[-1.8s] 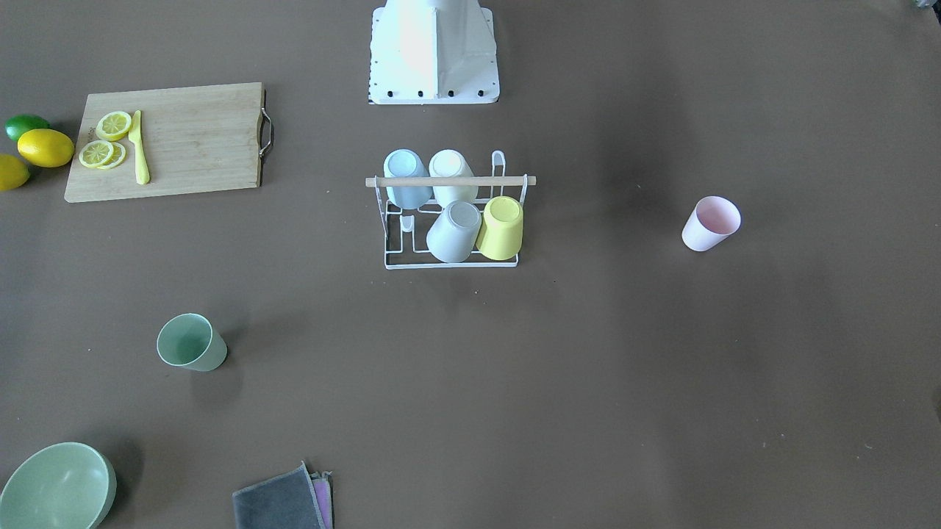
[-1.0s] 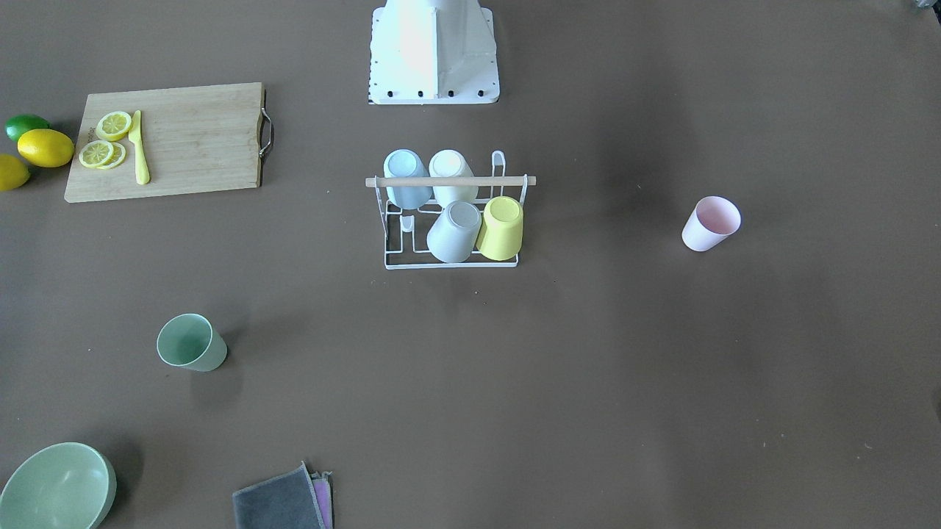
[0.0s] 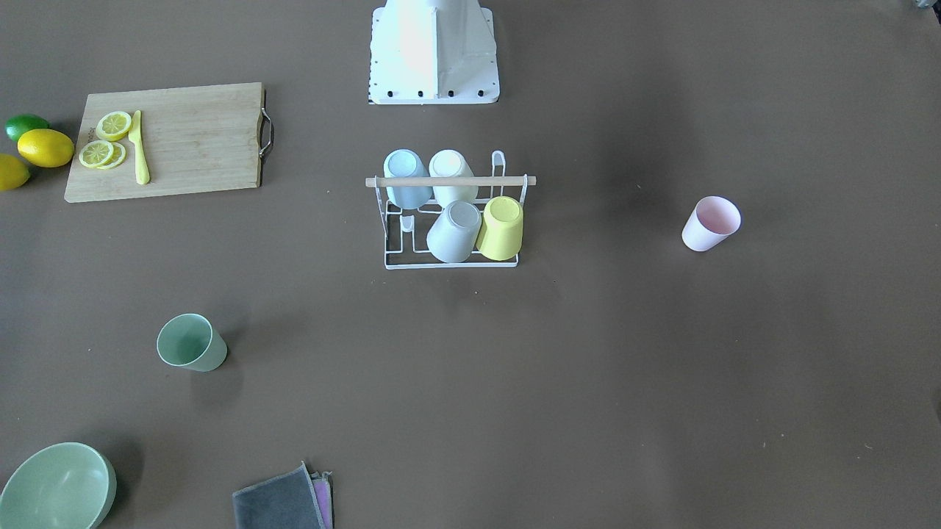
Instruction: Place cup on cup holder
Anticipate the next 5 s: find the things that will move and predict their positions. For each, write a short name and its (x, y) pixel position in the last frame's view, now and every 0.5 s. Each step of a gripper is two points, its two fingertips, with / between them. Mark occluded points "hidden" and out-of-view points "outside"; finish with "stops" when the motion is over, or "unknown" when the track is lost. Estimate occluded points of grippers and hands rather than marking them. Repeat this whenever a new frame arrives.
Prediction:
robot's left gripper: outside outside outside outside outside outside/(926, 196) (923, 249)/(857, 217) (885, 260)/(822, 227) (873, 271)/(811, 236) (863, 273)/(802, 238) (844, 282)/(785, 246)
robot's right gripper: outside outside outside outside outside outside outside (70, 201)/(4, 222) (170, 233)/(105, 254) (187, 317)/(118, 339) (193, 368)/(125, 391)

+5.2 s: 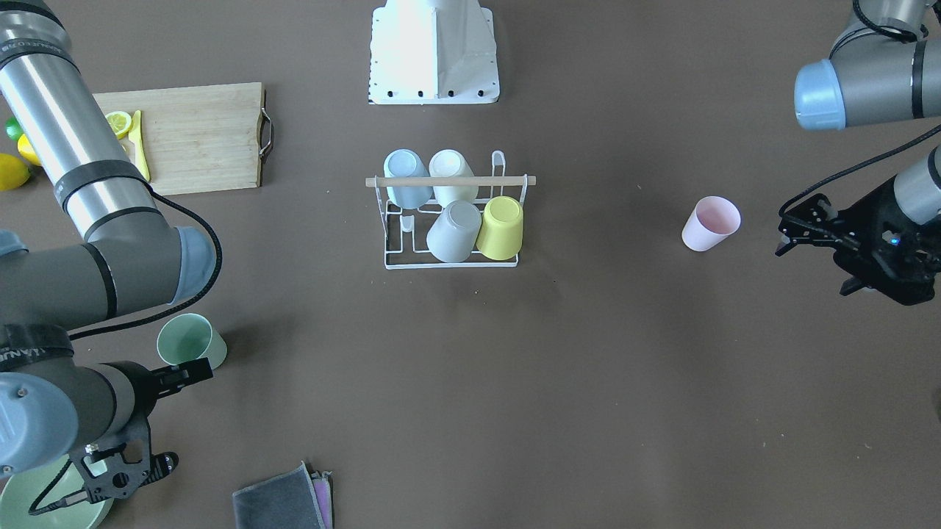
green cup: (191, 342) (191, 342) (191, 342) hidden hidden hidden hidden hidden hidden hidden (249, 342)
pink cup: (710, 223) (710, 223) (710, 223) (710, 223) (710, 223) hidden hidden hidden (712, 220) (712, 211) (713, 201)
robot's left gripper: (840, 290)/(780, 255) (847, 269)/(784, 243) (834, 220)/(771, 205) (774, 190)/(716, 175) (739, 202)/(692, 173) (733, 230)/(690, 199) (732, 237)/(689, 207) (731, 240)/(689, 211) (730, 235)/(697, 211) (741, 233)/(709, 210) (739, 211)/(703, 190)
robot's right gripper: (202, 373)/(137, 396) (231, 368)/(170, 390) (230, 364)/(172, 388) (244, 355)/(188, 379) (240, 351)/(185, 377) (237, 342)/(182, 367) (225, 334)/(169, 361) (202, 339)/(161, 362) (173, 348)/(126, 377) (203, 344)/(159, 379) (253, 337)/(212, 376)

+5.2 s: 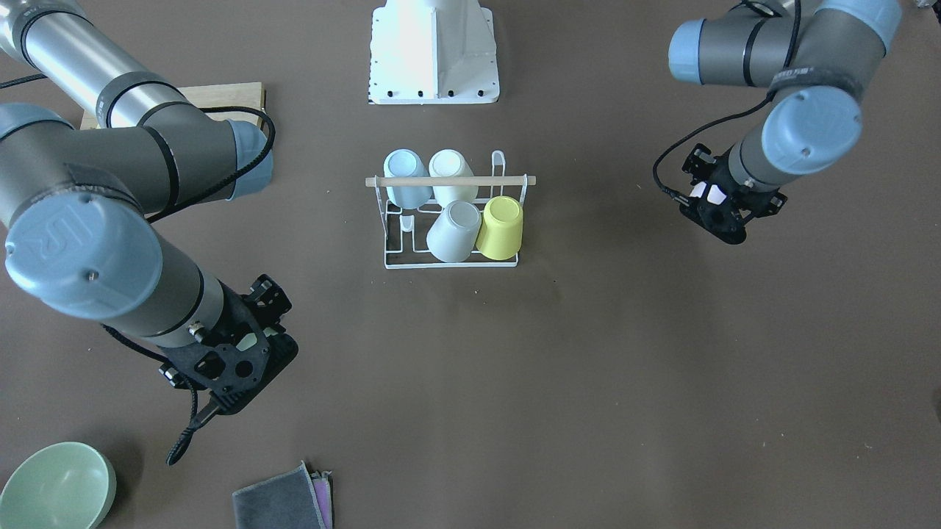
green cup: (249, 342) (305, 328) (345, 285) (375, 226) (406, 204) (417, 200) (419, 206) (407, 211) (403, 213) (401, 218) (399, 223)
pink cup: (713, 198) (695, 183) (668, 159) (636, 131) (602, 119) (563, 113) (523, 111) (521, 125) (513, 139) (509, 148) (506, 155)
robot's left gripper: (731, 203)/(697, 180) (703, 194)/(670, 166) (694, 178)/(661, 147) (647, 157)/(613, 125) (588, 139)/(554, 111) (550, 123)/(514, 100) (529, 125)/(492, 103) (538, 142)/(498, 122) (531, 157)/(491, 139) (527, 163)/(488, 145) (521, 172)/(482, 153)
robot's right gripper: (279, 330)/(240, 368) (349, 311)/(314, 353) (373, 261)/(343, 312) (393, 212)/(370, 261) (438, 184)/(416, 230) (443, 193)/(423, 236) (444, 189)/(426, 232) (425, 197)/(406, 239) (421, 199)/(402, 241) (423, 195)/(404, 237) (417, 190)/(399, 232)

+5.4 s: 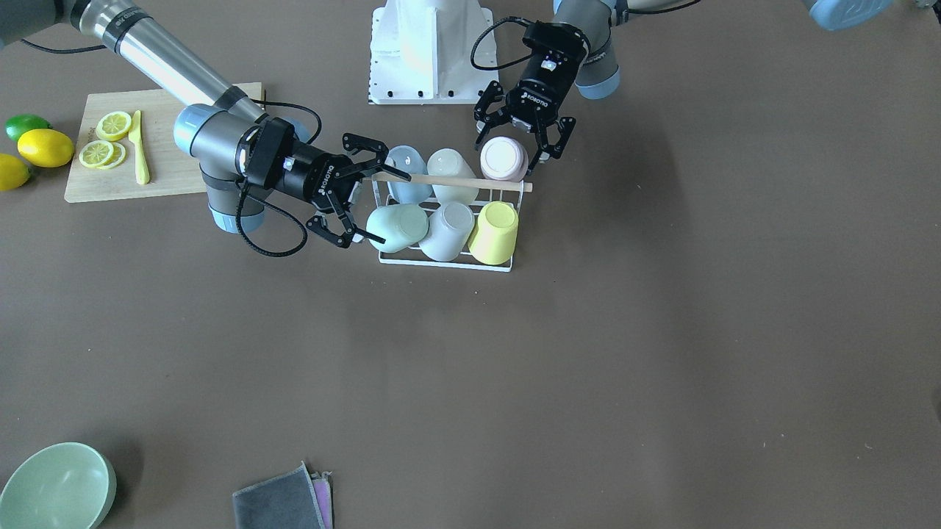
robot's left gripper: (526, 173)/(479, 151) (530, 173)/(479, 148) (577, 179)/(523, 150) (721, 247)/(660, 222) (924, 232)/(861, 231) outside outside outside outside stops
robot's right gripper: (409, 183)/(384, 241) (386, 214)/(352, 277) (377, 313)/(326, 371) (334, 369)/(273, 417) (230, 296)/(158, 322) (96, 238)/(23, 249) outside outside outside outside outside

